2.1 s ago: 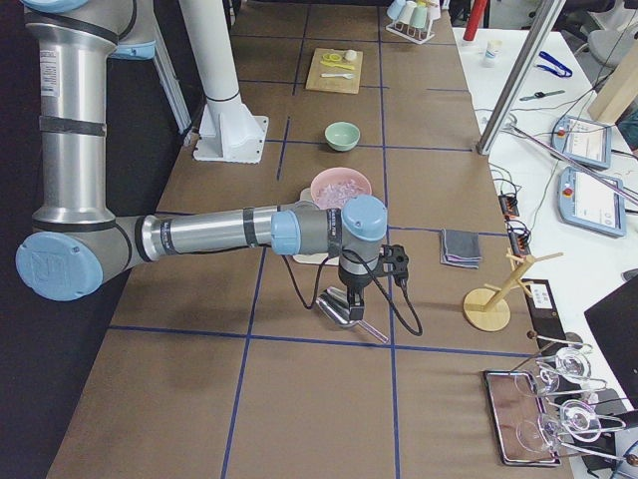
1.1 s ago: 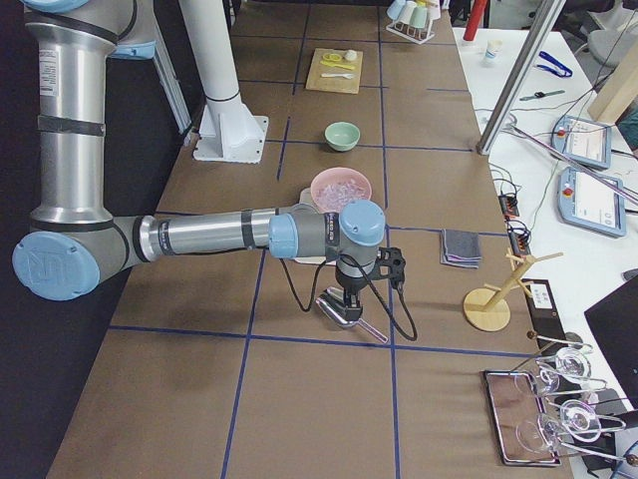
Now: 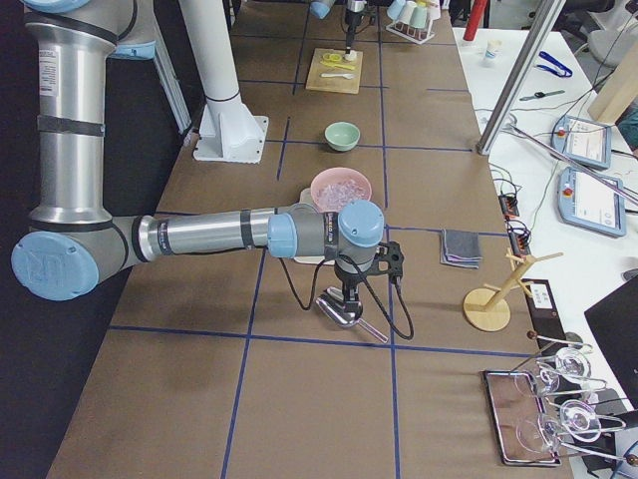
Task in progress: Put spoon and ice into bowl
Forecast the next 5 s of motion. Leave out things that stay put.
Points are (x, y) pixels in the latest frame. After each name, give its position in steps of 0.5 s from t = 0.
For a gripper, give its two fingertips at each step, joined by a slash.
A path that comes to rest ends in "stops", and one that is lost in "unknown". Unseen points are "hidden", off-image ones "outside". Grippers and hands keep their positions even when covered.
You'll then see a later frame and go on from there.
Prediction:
white spoon: (338, 76) (338, 76) (338, 76) (338, 76) (339, 80) (342, 92) (344, 105) (341, 119) (338, 132) (332, 136) (332, 136)
robot's left gripper: (347, 46)/(345, 54) (342, 64)/(340, 74) (338, 72)/(336, 81) (337, 76)/(336, 79) (336, 77)/(336, 78) (345, 82)/(345, 83) (342, 107)/(342, 108) (339, 129)/(339, 130) (339, 133)/(339, 134) (340, 128)/(339, 134) (350, 110)/(349, 117)
robot's right gripper: (347, 271)/(348, 305) (346, 272)/(347, 305) (346, 274)/(347, 307) (346, 274)/(346, 308) (346, 274)/(346, 308) (346, 274)/(347, 307) (350, 260)/(352, 293) (359, 230)/(360, 261) (362, 207)/(362, 236) (359, 194)/(357, 221) (361, 177)/(358, 203)

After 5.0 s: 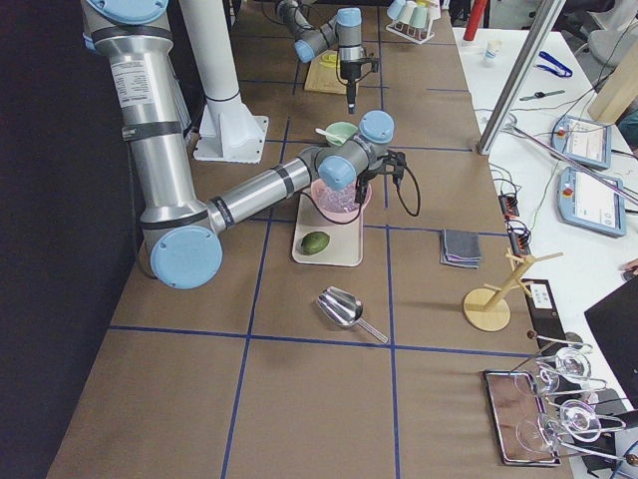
clear ice cube: (341, 199) (341, 199) (341, 199) (341, 199) (341, 197) (342, 174) (343, 151) (344, 128) hidden hidden hidden
robot's left gripper: (350, 109)/(350, 115) (352, 101)/(351, 107) (351, 98)/(351, 104) (350, 98)/(350, 103) (350, 97)/(350, 103) (351, 93)/(350, 98) (352, 82)/(353, 87) (351, 73)/(352, 77) (349, 69)/(350, 73) (349, 53)/(348, 60) (348, 35)/(345, 43)
robot's right gripper: (361, 175)/(358, 200) (357, 170)/(354, 191) (351, 183)/(348, 203) (346, 188)/(342, 206) (343, 194)/(342, 200) (341, 179)/(340, 184) (345, 138)/(344, 144) (348, 125)/(346, 130) (345, 122)/(343, 130) (360, 118)/(353, 139) (386, 156)/(377, 183)

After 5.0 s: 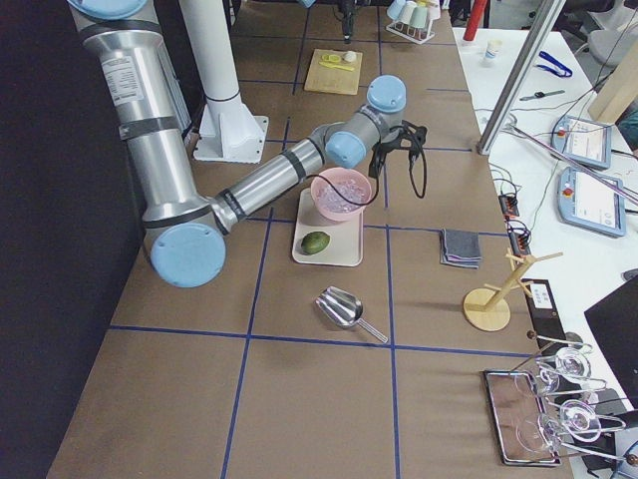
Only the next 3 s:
robot's left gripper: (349, 34)/(345, 41) (356, 15)/(350, 24) outside/(351, 7) outside/(350, 1) stops
robot's right gripper: (386, 162)/(377, 190) (359, 253)/(358, 286) (345, 299)/(351, 332) (343, 297)/(347, 331) stops

